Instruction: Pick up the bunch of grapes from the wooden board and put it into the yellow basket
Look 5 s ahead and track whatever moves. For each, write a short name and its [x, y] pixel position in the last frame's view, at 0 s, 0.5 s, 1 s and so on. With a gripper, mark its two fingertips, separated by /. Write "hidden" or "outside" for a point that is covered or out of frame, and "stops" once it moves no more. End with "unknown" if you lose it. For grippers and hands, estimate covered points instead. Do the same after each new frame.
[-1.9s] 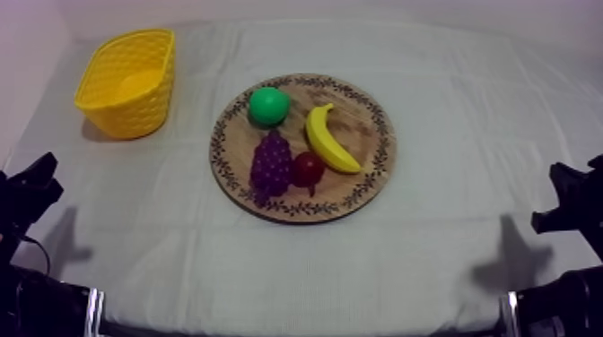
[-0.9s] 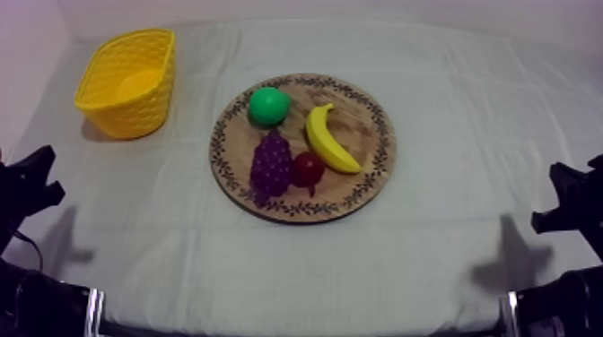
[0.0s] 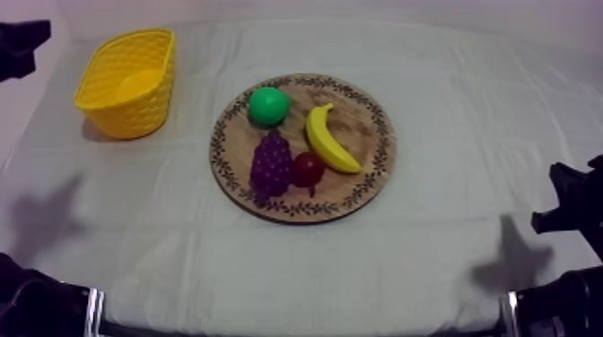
robot's left gripper: [47, 45]/[47, 45] outside [184, 1]/[184, 1] [227, 23]/[227, 23] [254, 59]/[254, 59] [242, 75]/[242, 75] [238, 69]/[238, 69] [234, 81]/[236, 81] [246, 87]/[279, 90] [234, 97]/[282, 103] [226, 117]/[278, 125]

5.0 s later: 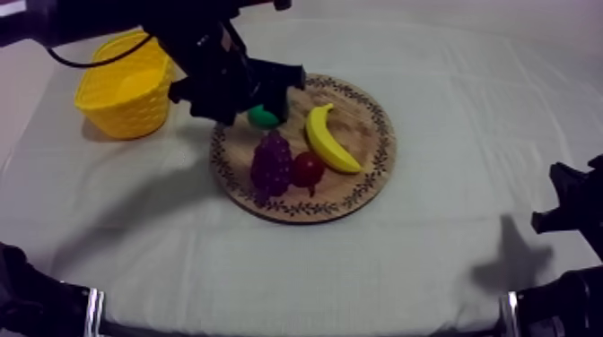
purple bunch of grapes: [271, 167] [271, 167] [264, 165] [264, 165] [263, 165] [262, 165] [260, 164] [241, 141] [182, 113] [97, 93] [75, 47]
robot's left gripper: [226, 117]/[278, 125] [230, 145]/[277, 154] [234, 153]/[279, 163] [237, 155]/[281, 165] [238, 160]/[280, 170] [240, 162]/[280, 173] [241, 162]/[280, 173] [235, 136]/[279, 146] [172, 109]/[217, 114] [79, 103]/[119, 100] [54, 56]/[90, 44]

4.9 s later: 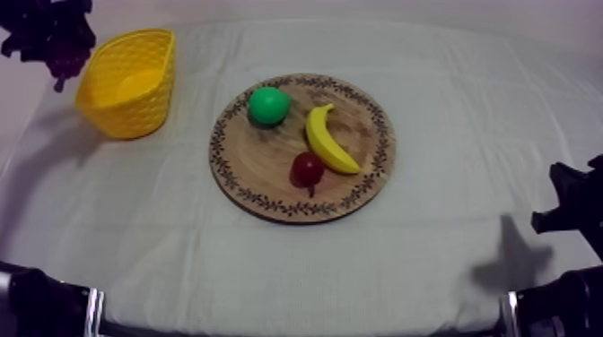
purple bunch of grapes: [69, 53] [98, 23] [109, 44] [122, 67] [134, 80] [144, 82] stops
robot's left gripper: [53, 67]/[90, 56] [81, 34]/[115, 24] [109, 71]/[140, 64] [106, 70]/[138, 63] [105, 62]/[141, 55] [103, 63]/[133, 57] [90, 54]/[103, 52] [67, 84]/[75, 83] [55, 149]/[62, 149] [53, 170]/[55, 171] [38, 160]/[38, 160]

